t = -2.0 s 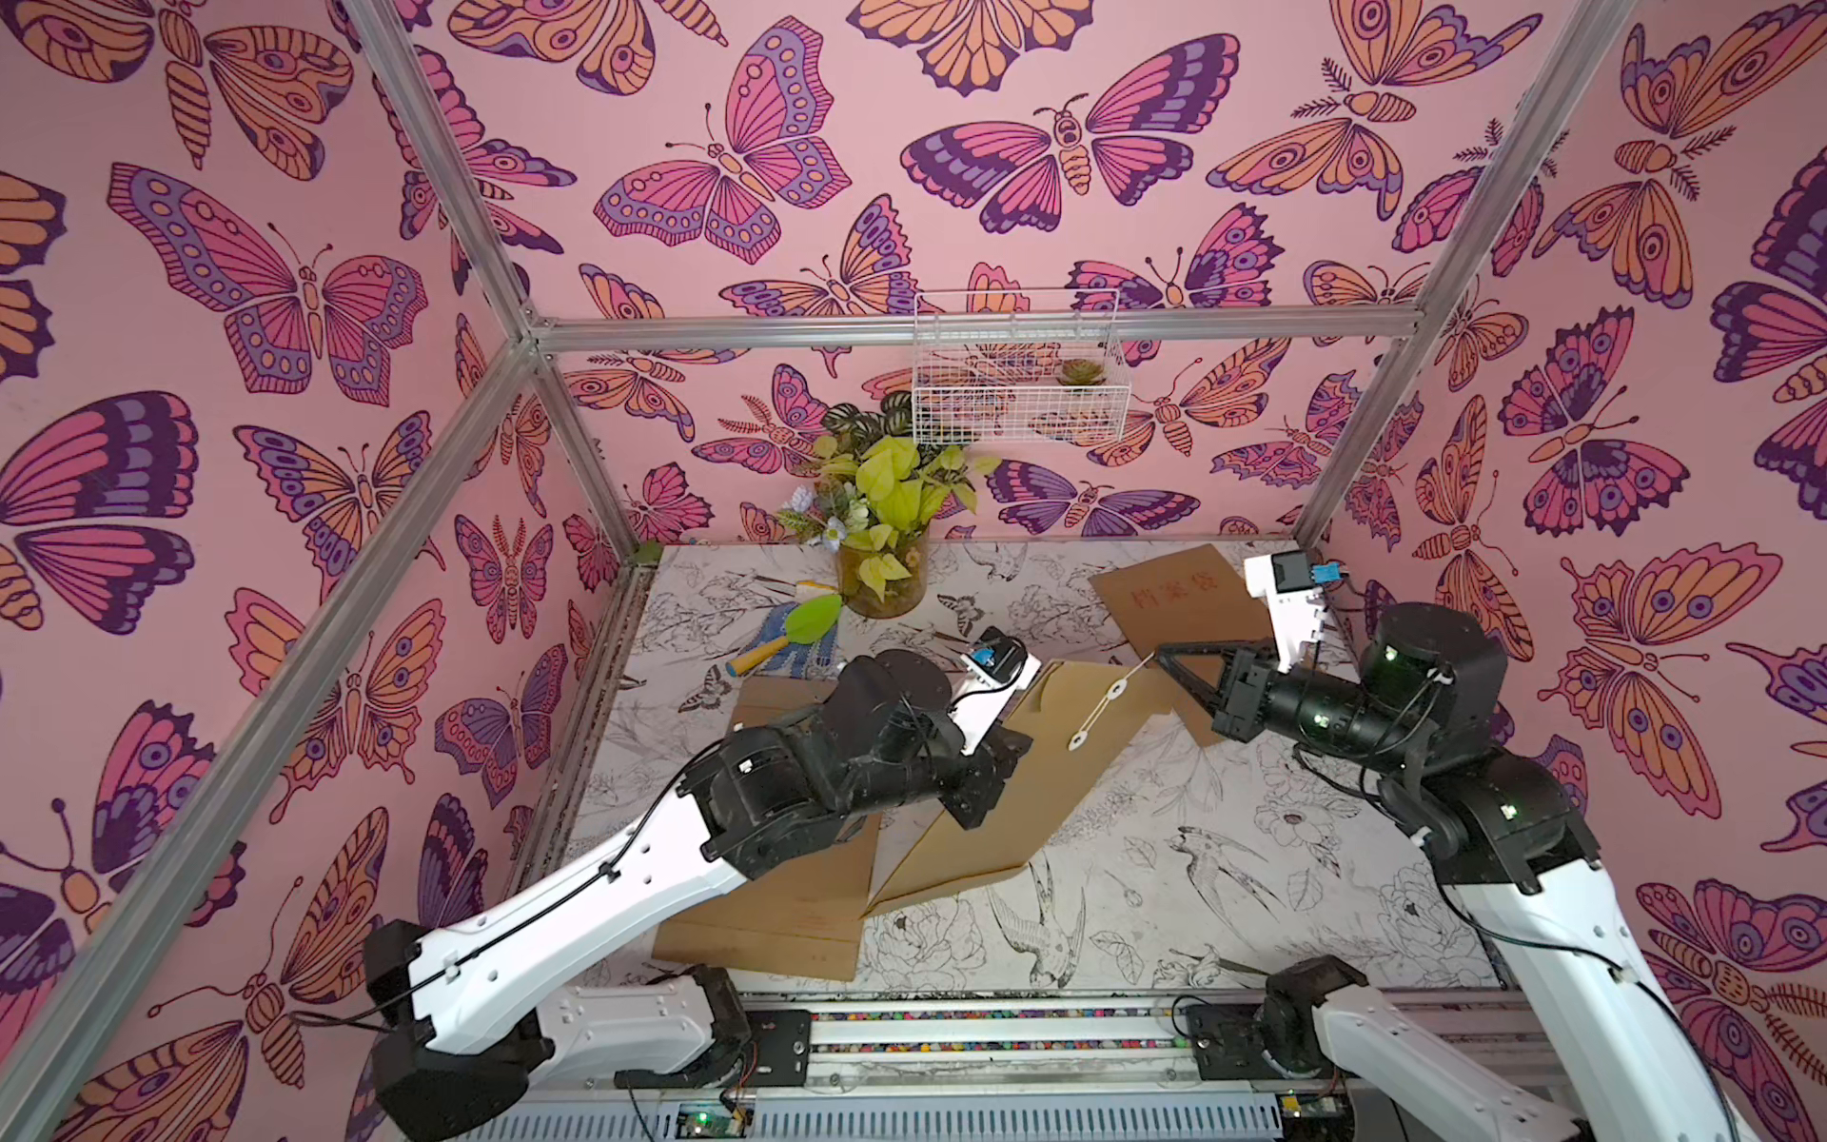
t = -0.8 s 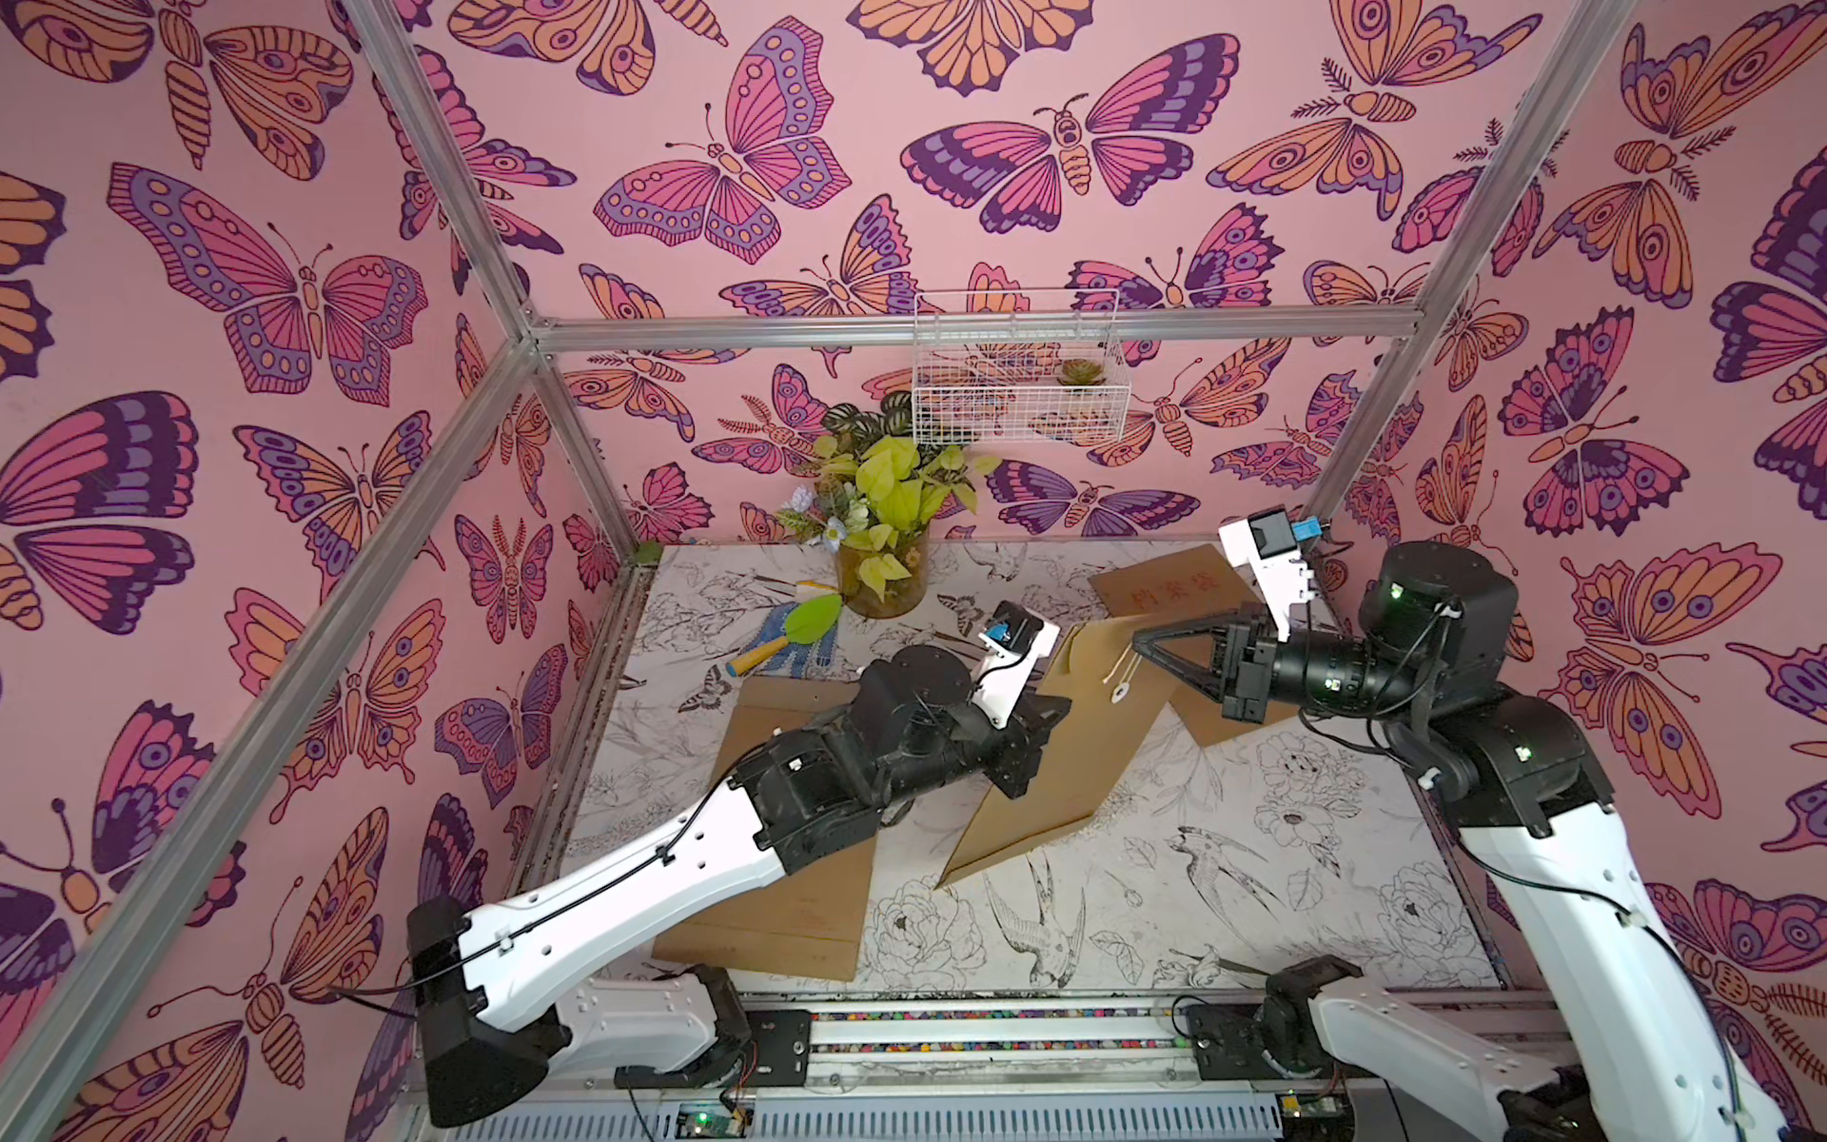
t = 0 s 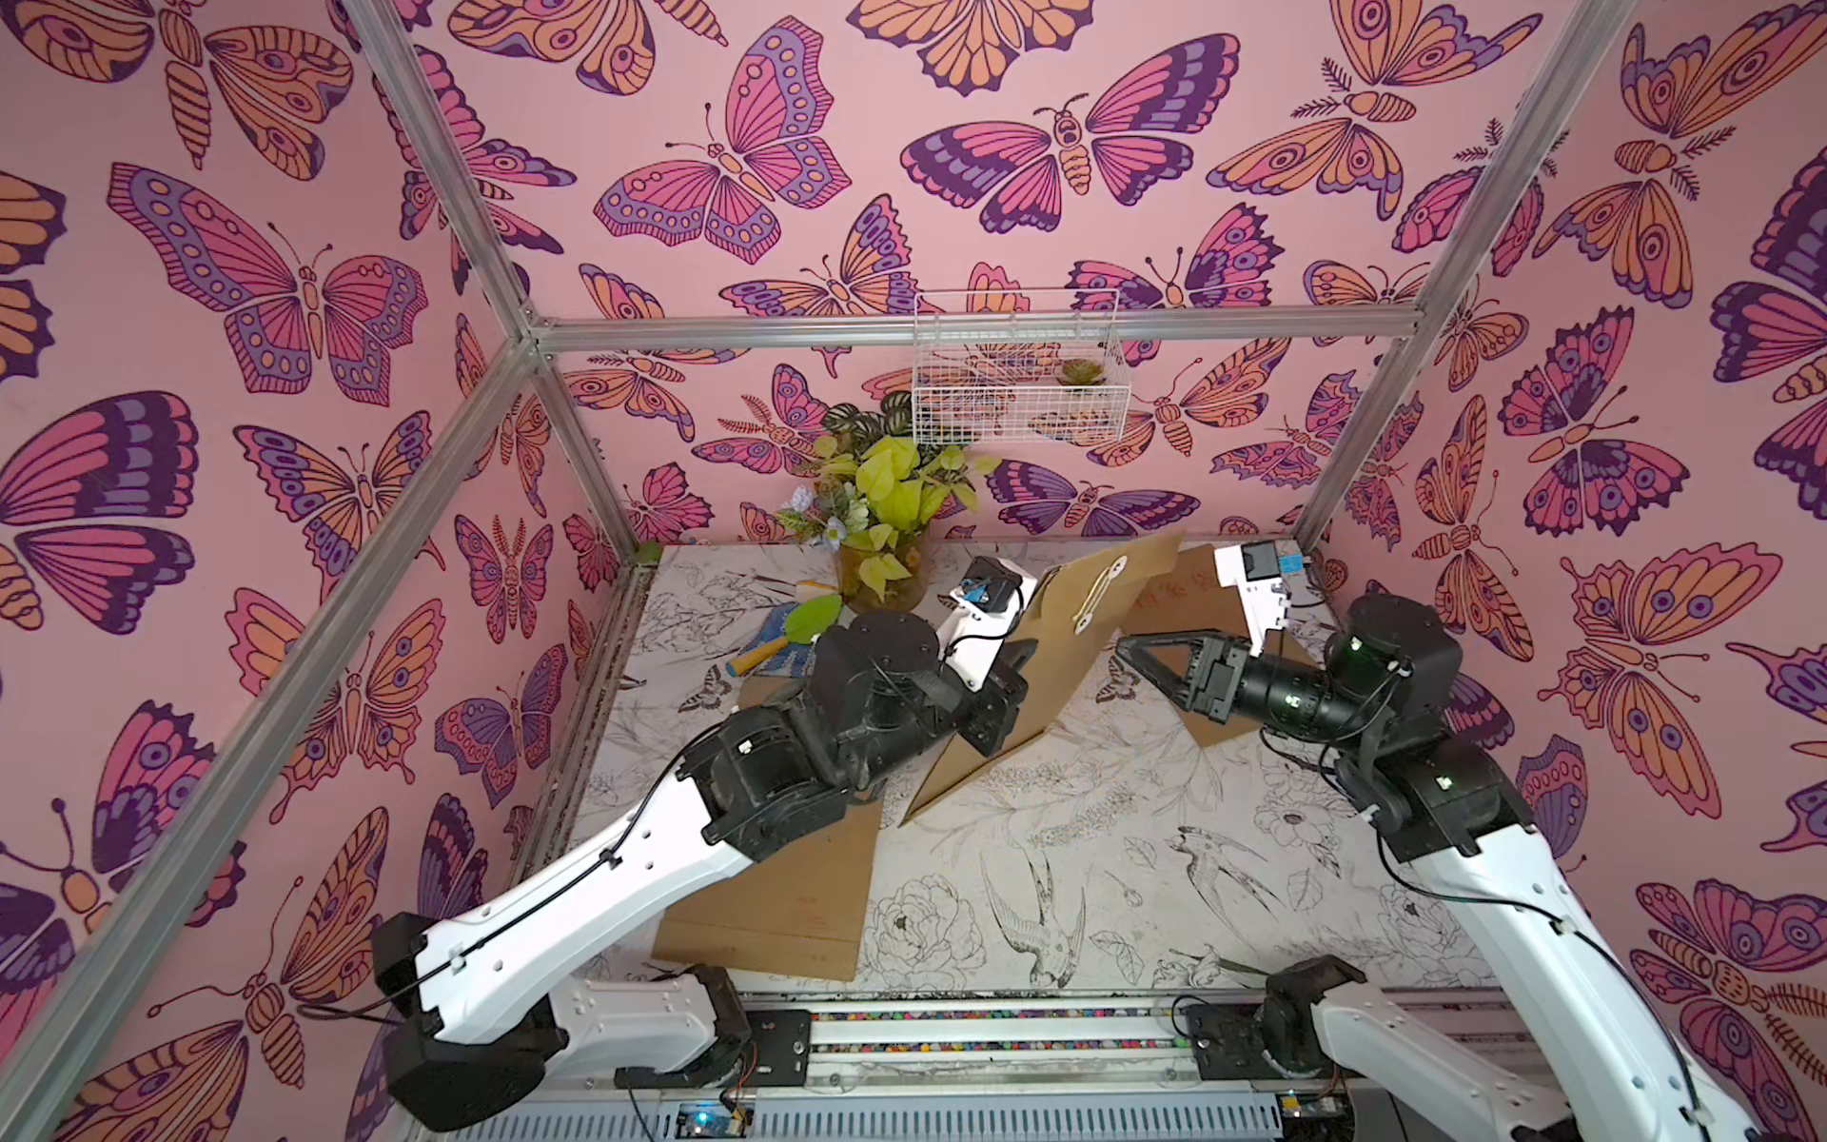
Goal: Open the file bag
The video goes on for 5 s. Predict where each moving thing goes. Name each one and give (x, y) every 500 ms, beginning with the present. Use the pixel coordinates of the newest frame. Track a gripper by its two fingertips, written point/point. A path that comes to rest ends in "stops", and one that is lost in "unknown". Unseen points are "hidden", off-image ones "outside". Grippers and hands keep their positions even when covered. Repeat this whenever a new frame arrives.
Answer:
brown string-tie file bag: (1039, 674) (1037, 664) (1050, 661) (1048, 671) (1031, 694) (1031, 705) (1028, 722) (1045, 753) (1049, 777) (1054, 797) (1059, 799)
robot's left gripper: (1033, 643)/(1034, 644) (1066, 642)/(1068, 644) (1076, 634)/(1077, 636) (1071, 636)/(1073, 638) (1045, 672)/(1046, 673) (1039, 674)/(1040, 675) (1016, 690)/(1018, 691) (1034, 719)/(1035, 720) (1041, 733)/(1042, 734) (1049, 757)/(1050, 758) (1057, 756)/(1058, 757)
robot's right gripper: (1120, 643)/(1130, 642) (1117, 610)/(1117, 607) (1116, 609)/(1116, 607) (1121, 631)/(1121, 631) (1120, 656)/(1120, 656) (1108, 675)/(1109, 675) (1139, 668)/(1140, 668) (1158, 686)/(1159, 686) (1174, 657)/(1175, 657) (1159, 642)/(1161, 642) (1140, 663)/(1140, 662)

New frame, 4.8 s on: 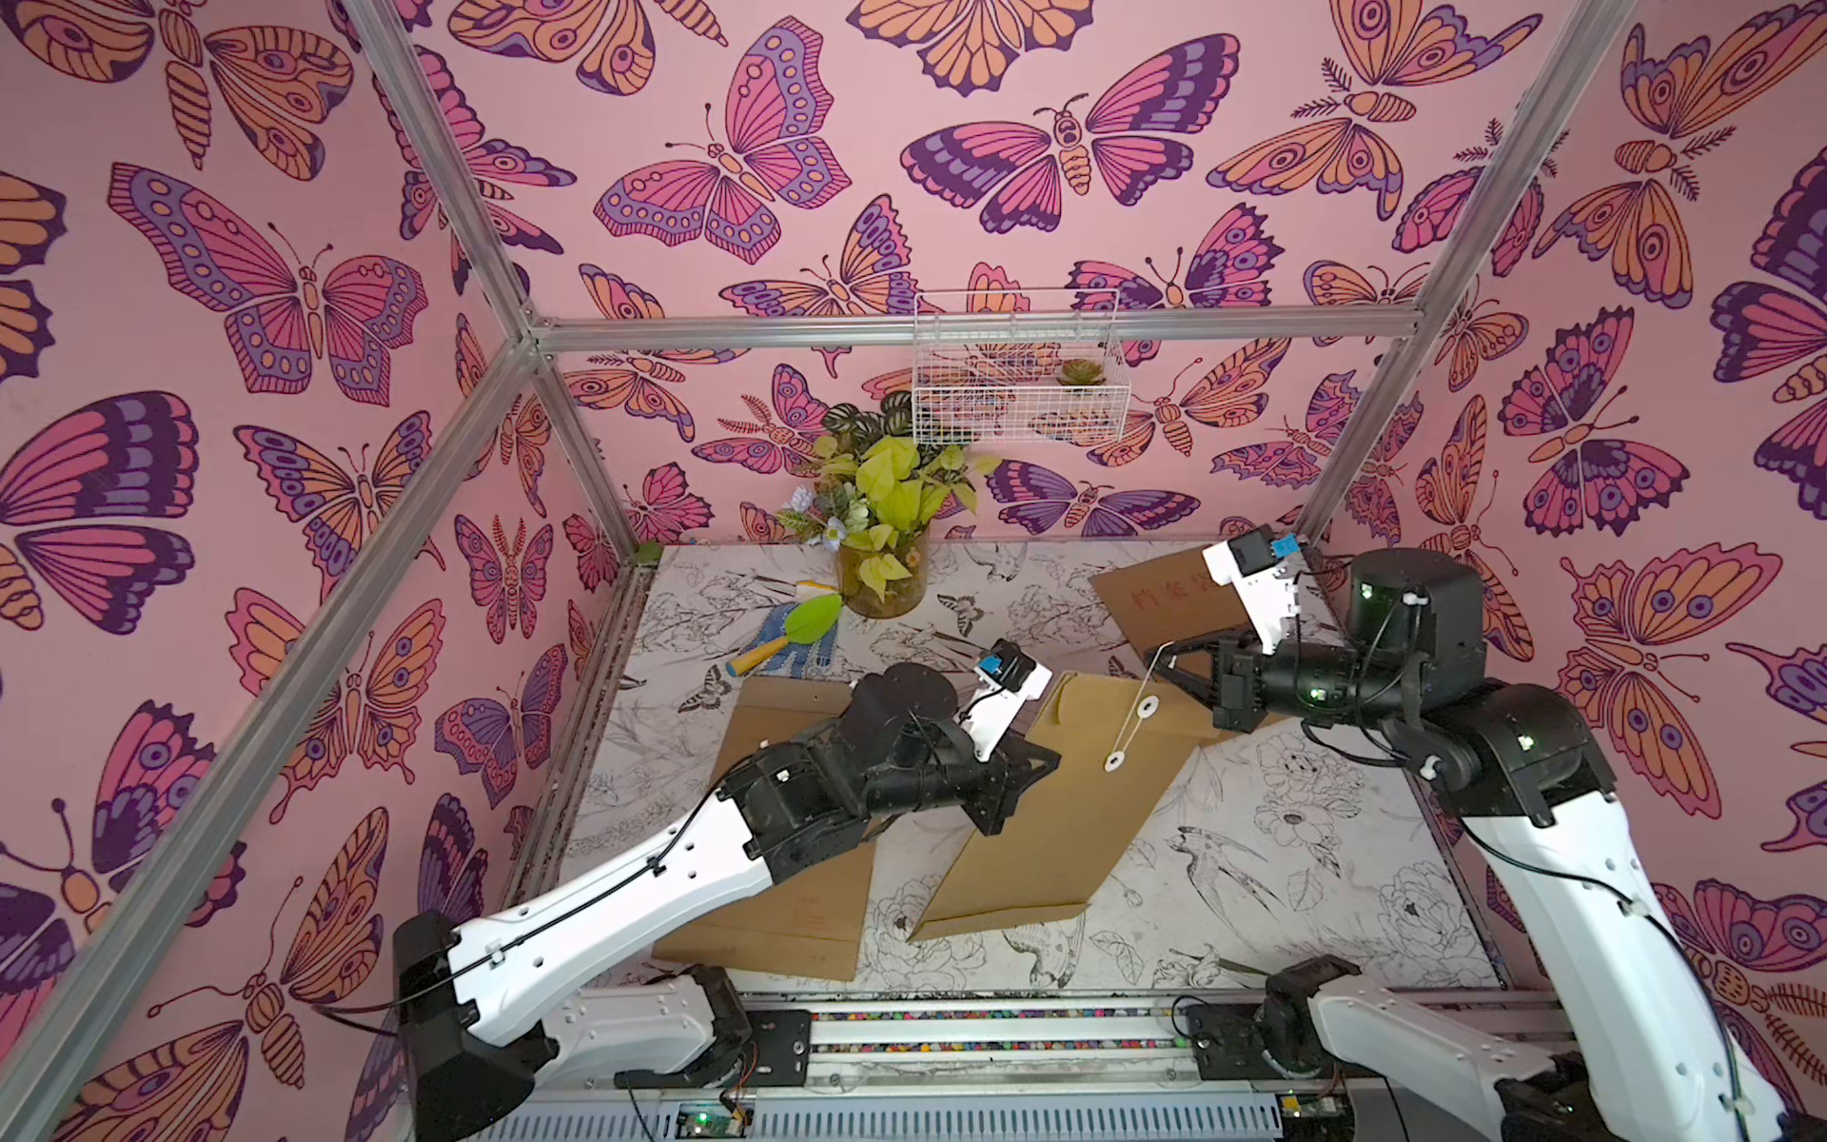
brown string-tie file bag: (1059, 802) (1059, 794) (1052, 788) (1037, 778) (1019, 754) (1016, 725) (1011, 703) (999, 692) (990, 685) (991, 694) (986, 714)
robot's left gripper: (1056, 759)/(1057, 760) (1055, 744)/(1056, 745) (1041, 728)/(1042, 729) (1013, 719)/(1014, 720) (989, 695)/(990, 695) (990, 677)/(991, 677) (978, 665)/(979, 665) (964, 665)/(966, 665) (950, 649)/(951, 649) (971, 640)/(972, 641) (980, 666)/(982, 666)
robot's right gripper: (1146, 656)/(1147, 656) (1131, 662)/(1132, 661) (1108, 650)/(1109, 650) (1043, 672)/(1044, 671) (1022, 707)/(1023, 707) (1046, 737)/(1047, 736) (1064, 739)/(1065, 738) (1100, 701)/(1101, 701) (1109, 695)/(1110, 695) (1136, 673)/(1137, 673) (1229, 608)/(1231, 608)

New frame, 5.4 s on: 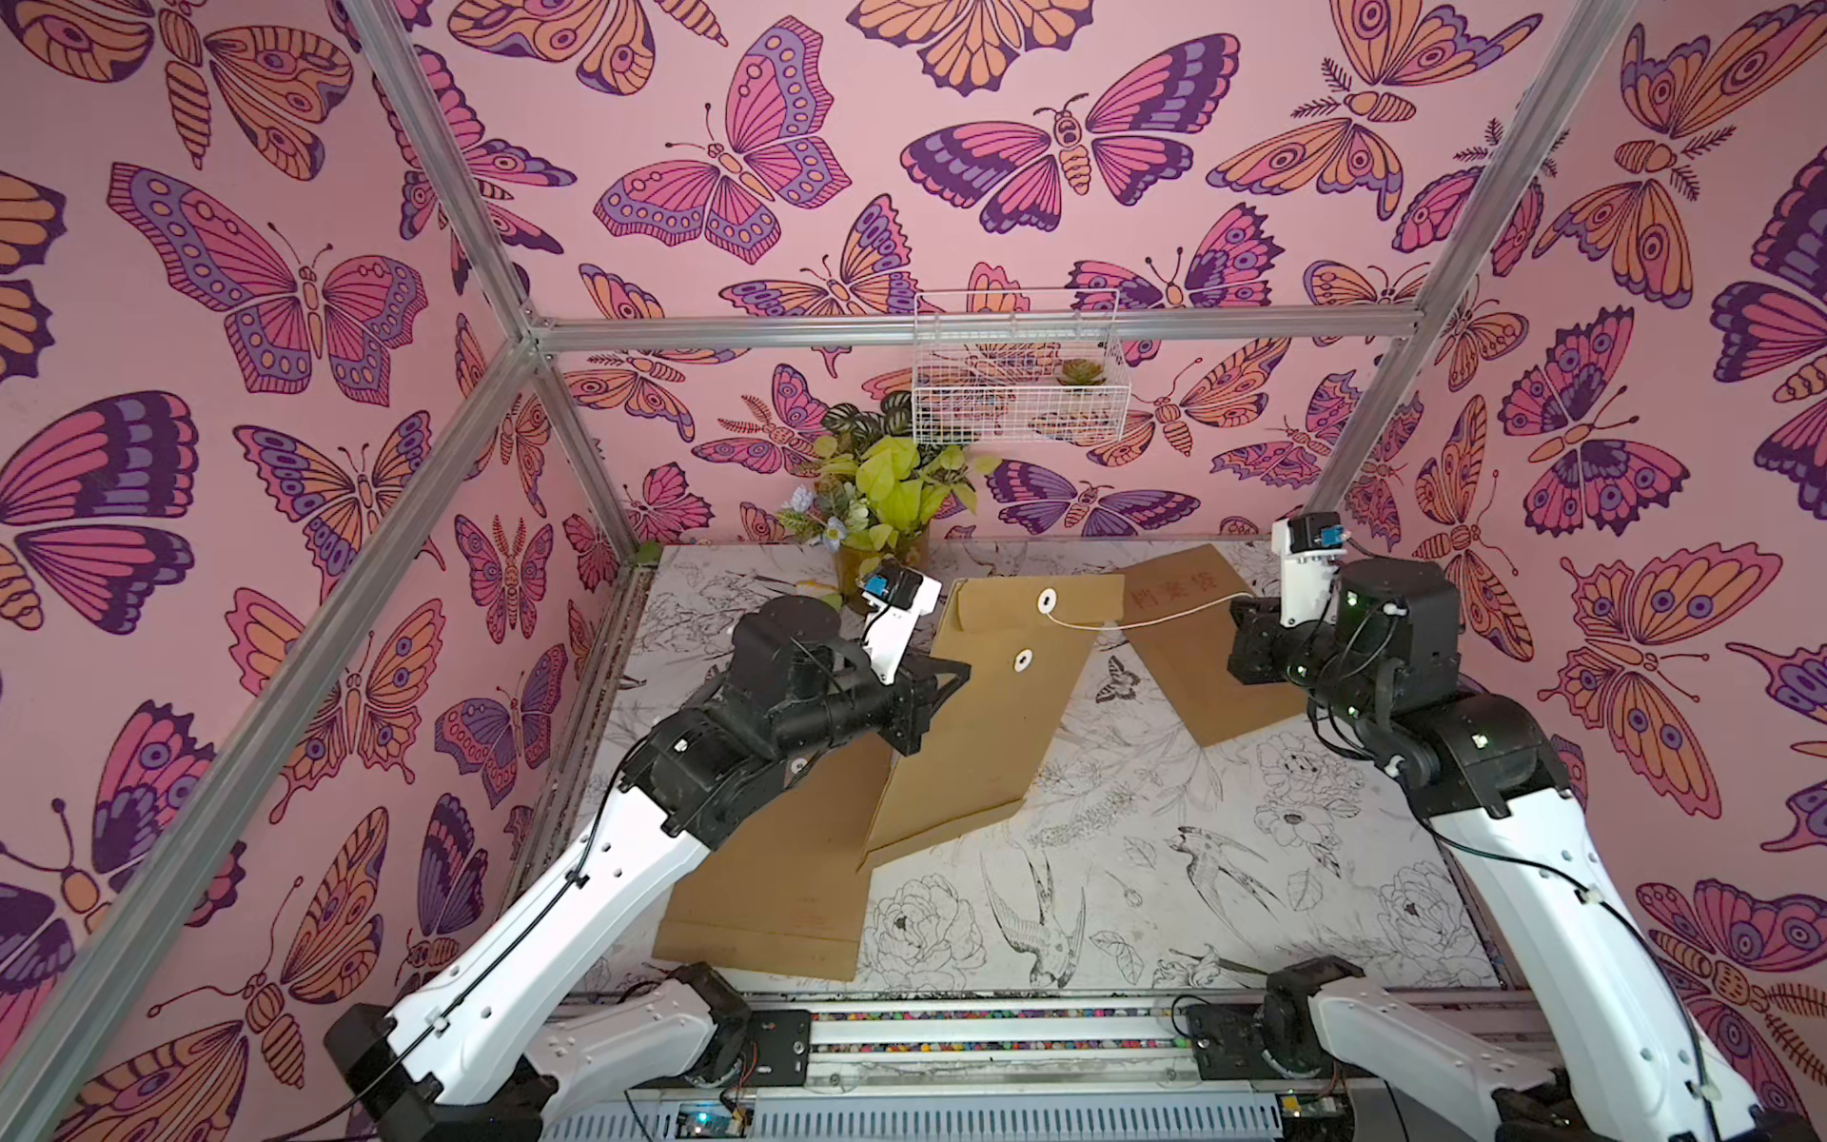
brown string-tie file bag: (979, 717) (979, 711) (986, 716) (999, 730) (1021, 749) (1019, 733) (997, 632) (1024, 564) (1043, 563) (1046, 585) (1046, 606)
robot's left gripper: (967, 669)/(968, 670) (958, 667)/(959, 668) (953, 669)/(954, 671) (971, 682)/(972, 683) (999, 707)/(1000, 707) (992, 691)/(993, 691) (947, 591)/(948, 591) (971, 506)/(972, 506) (986, 528)/(987, 528) (985, 551)/(986, 552) (993, 575)/(993, 576)
robot's right gripper: (1234, 605)/(1236, 605) (1227, 615)/(1229, 615) (1229, 618)/(1231, 618) (1233, 570)/(1235, 569) (1212, 502)/(1213, 501) (1156, 554)/(1190, 558) (1186, 568)/(1213, 591) (1200, 520)/(1221, 509) (1178, 499)/(1192, 480) (1182, 484)/(1194, 460) (1193, 476)/(1196, 446)

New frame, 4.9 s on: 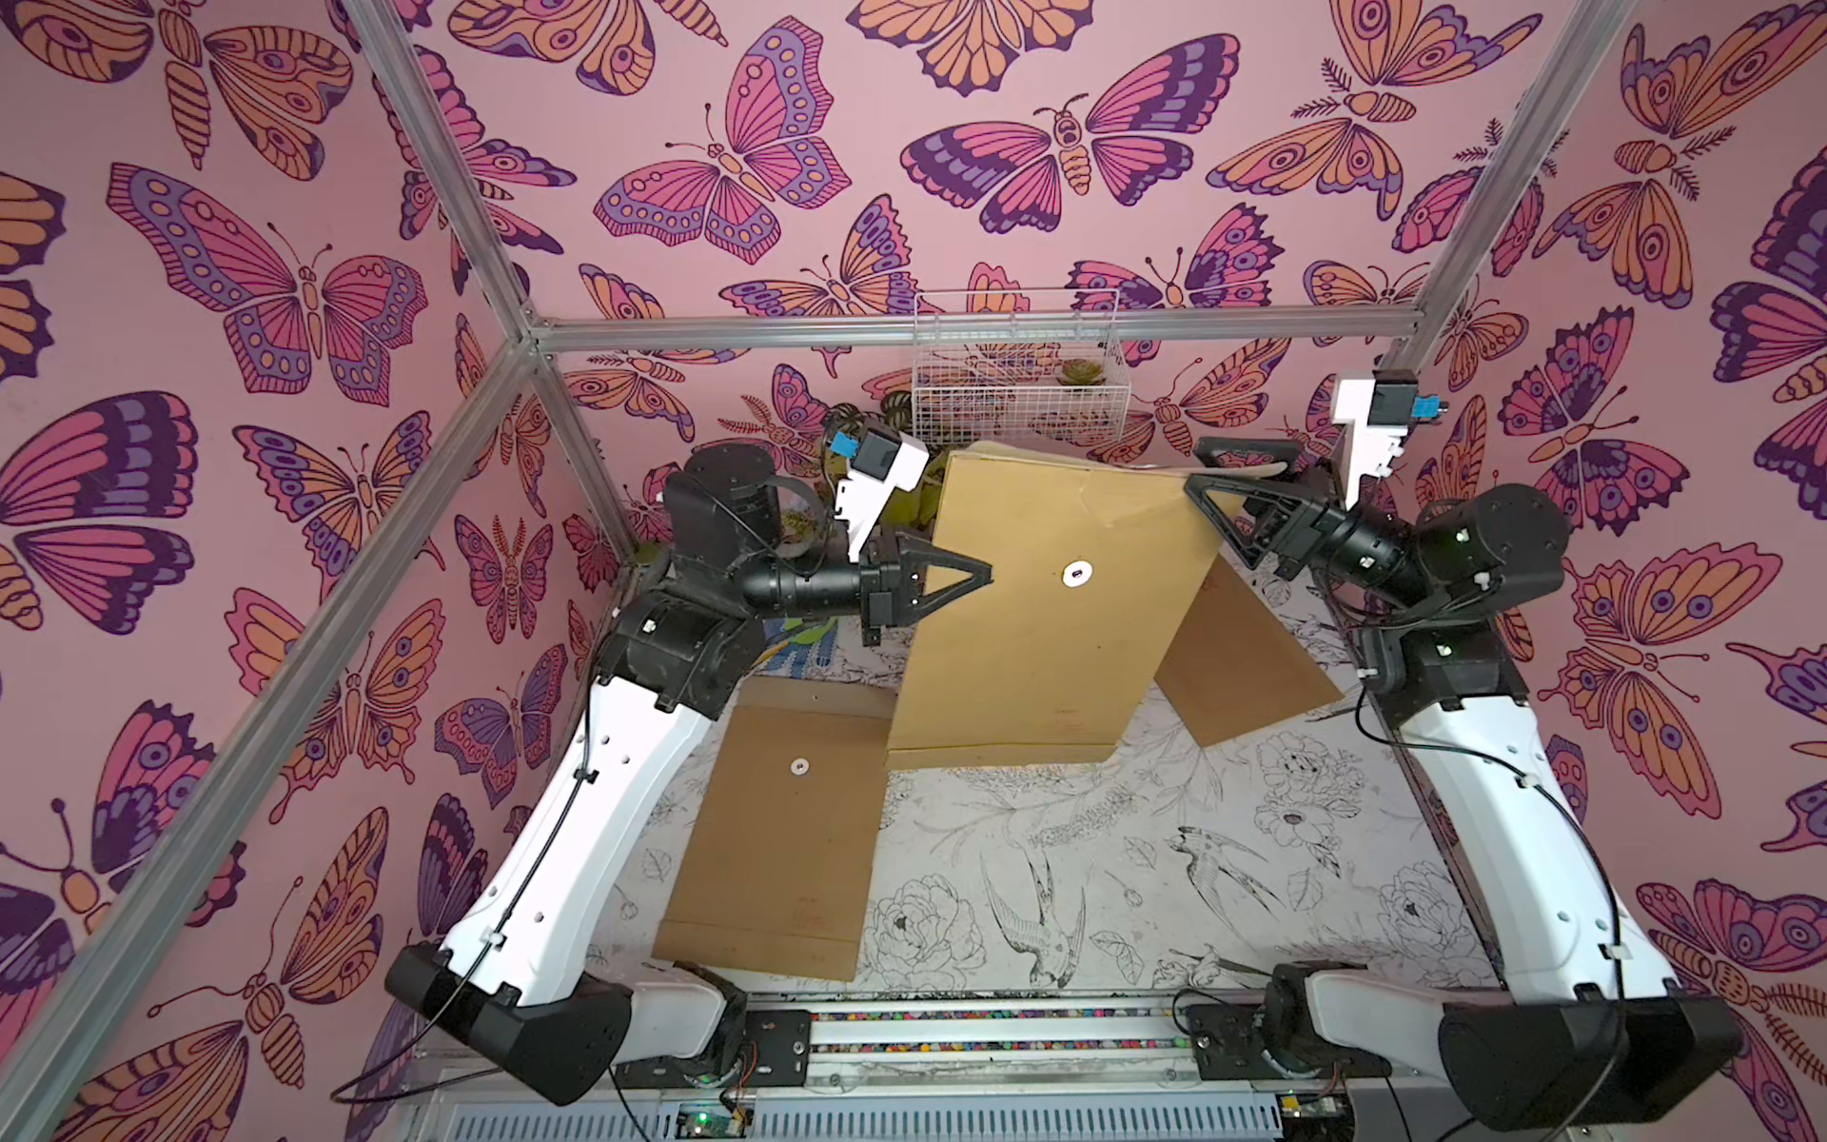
brown string-tie file bag: (1045, 608) (1047, 598) (1048, 590) (1063, 595) (1067, 627) (1017, 688) (968, 709) (912, 774) (907, 822) (916, 785) (926, 783)
robot's left gripper: (992, 573)/(992, 574) (987, 577)/(988, 578) (980, 571)/(981, 572) (901, 547)/(941, 571) (833, 711)/(878, 705) (778, 763)/(793, 753) (771, 790)/(771, 790) (771, 797)/(772, 797) (772, 793)/(773, 793) stops
robot's right gripper: (1192, 480)/(1198, 446) (1189, 462)/(1184, 445) (1189, 460)/(1188, 457) (1193, 488)/(1193, 487) (1123, 551)/(1124, 550) (1067, 603)/(1068, 602) (967, 652)/(967, 650) (995, 629)/(995, 629) (983, 686)/(984, 687) (983, 636)/(984, 636) (997, 651)/(998, 652)

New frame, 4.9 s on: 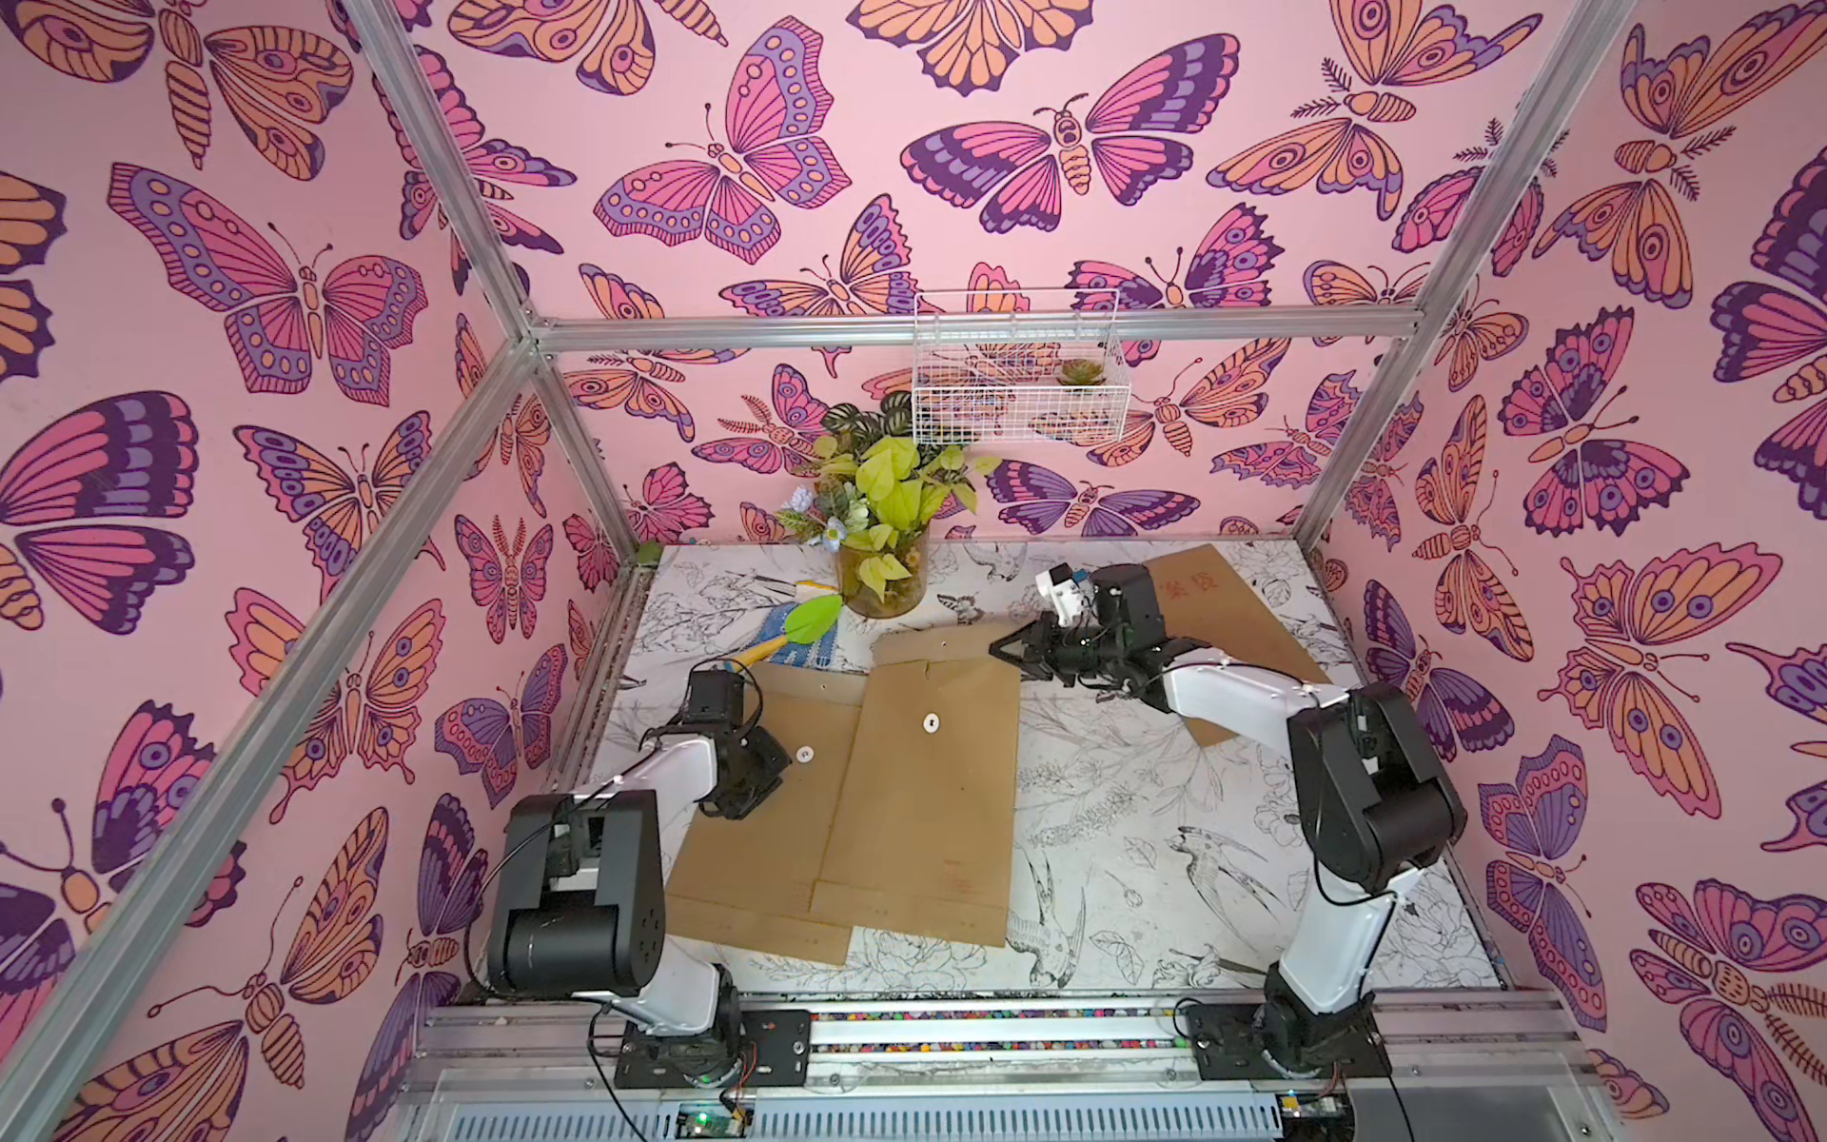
brown file bag with red characters: (1210, 642) (1210, 642) (1210, 642) (1210, 642) (1210, 642) (1210, 642) (1208, 650) (1199, 685) (1179, 728) (1179, 728) (1141, 751)
robot's left gripper: (773, 783)/(774, 783) (774, 779)/(775, 778) (774, 778)/(775, 777) (765, 780)/(779, 767) (789, 720)/(830, 703) (962, 714)/(1031, 730) (974, 709)/(1044, 723) (945, 712)/(1015, 716) (965, 713)/(1030, 715) (1043, 725)/(1108, 736) (1024, 710)/(1081, 715)
robot's right gripper: (991, 648)/(992, 649) (994, 647)/(994, 648) (983, 643)/(983, 644) (979, 639)/(1006, 654) (1058, 645)/(1118, 660) (1158, 656)/(1219, 685) (1150, 678)/(1207, 713) (1116, 743)/(1176, 777) (1094, 740)/(1152, 769) (1152, 735)/(1204, 776) (1092, 768)/(1144, 799)

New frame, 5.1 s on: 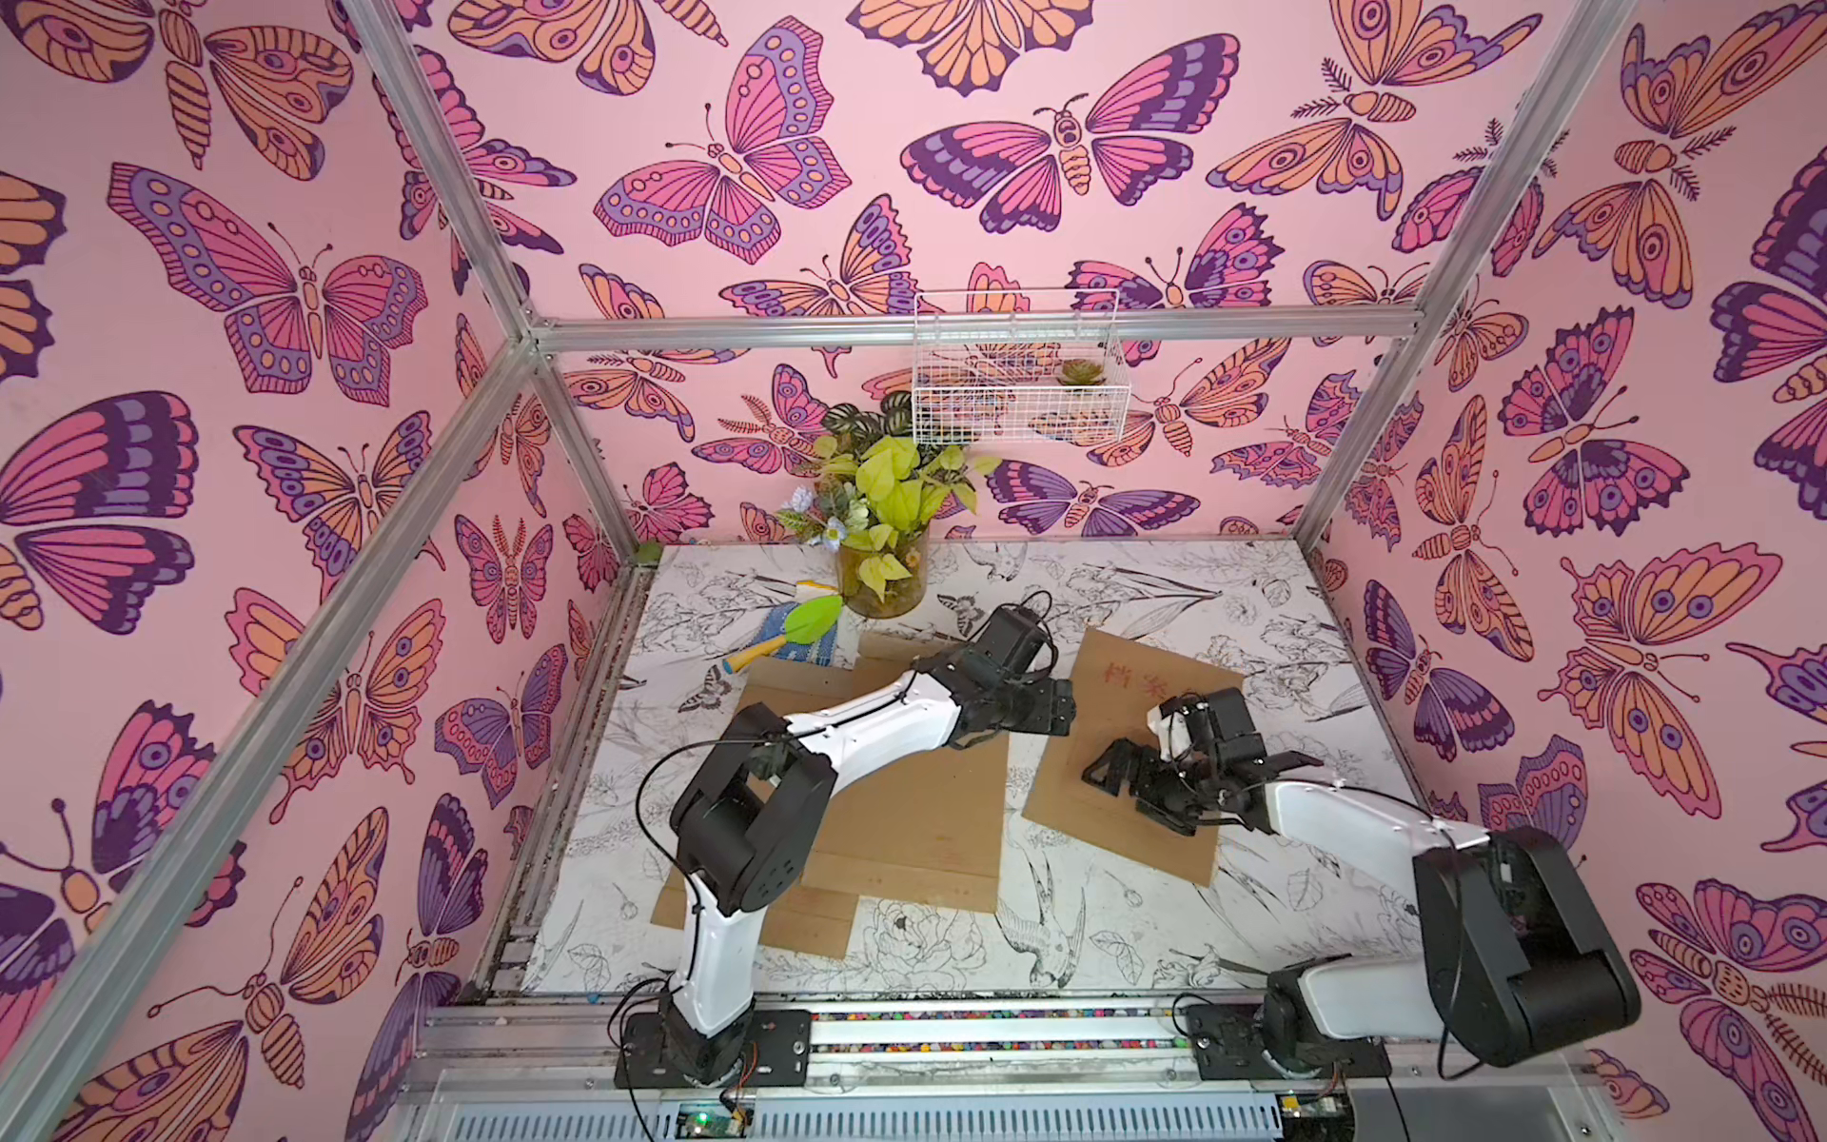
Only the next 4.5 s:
brown file bag with red characters: (1136, 754) (1136, 754) (1136, 754) (1136, 753) (1136, 751) (1136, 754) (1146, 752) (1178, 741) (1188, 714) (1173, 719)
robot's left gripper: (1023, 709)/(1078, 713) (1066, 710)/(1102, 713) (1066, 728)/(1102, 732) (1065, 730)/(1102, 734) (1065, 730)/(1102, 735) (1065, 730)/(1102, 735) (1068, 730)/(1108, 735) (1090, 696)/(1139, 715) (1119, 779)/(1165, 836) (1152, 760)/(1187, 812)
robot's right gripper: (1086, 776)/(1137, 805) (1185, 737)/(1221, 776) (1205, 753)/(1235, 799) (1198, 739)/(1223, 784) (1199, 737)/(1219, 777) (1197, 755)/(1212, 785) (1215, 790)/(1216, 792) (1245, 762)/(1246, 763) (1250, 711)/(1251, 713) (1245, 704)/(1245, 706)

